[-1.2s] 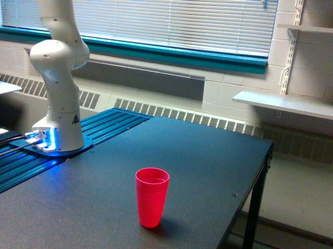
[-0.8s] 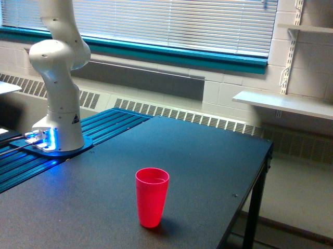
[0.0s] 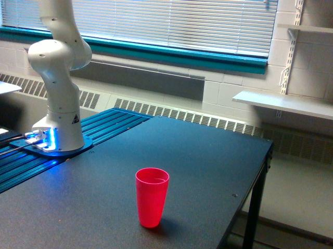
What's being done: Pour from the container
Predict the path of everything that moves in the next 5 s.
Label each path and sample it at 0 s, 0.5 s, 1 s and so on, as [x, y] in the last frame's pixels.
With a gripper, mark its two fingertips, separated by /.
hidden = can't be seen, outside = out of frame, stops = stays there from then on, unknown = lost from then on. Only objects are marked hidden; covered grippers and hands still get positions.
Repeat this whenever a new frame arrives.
clear plastic cup: hidden hidden [230, 10] [205, 30] [182, 50] [169, 71] [166, 89] [165, 106] [164, 120] [163, 125] [160, 130]
pile of brown almonds: hidden hidden [221, 18] [198, 38] [180, 57] [166, 77] [163, 93] [162, 108] [161, 121] [161, 125] [158, 130]
gripper: outside outside [226, 10]/[228, 10] [201, 33]/[203, 33] [177, 56]/[180, 56] [163, 76]/[166, 76] [160, 94]/[163, 93] [160, 107]/[163, 106] [161, 118]/[164, 118] [161, 122]/[164, 121] [158, 126]/[161, 126]

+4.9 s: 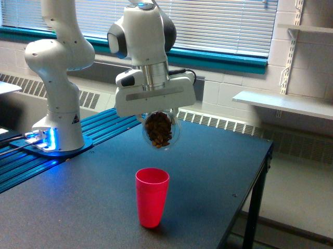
clear plastic cup: [161, 129] [159, 134] [156, 137] [154, 139] [152, 141] [154, 143] stops
pile of brown almonds: [159, 129] [157, 134] [155, 137] [153, 140] [151, 142] [153, 146] [153, 148] [153, 149] [152, 150] stops
gripper: [159, 125]/[161, 125] [157, 130]/[160, 130] [155, 135]/[158, 135] [151, 136]/[154, 136] [151, 136]/[154, 135] [153, 138]/[156, 137] stops

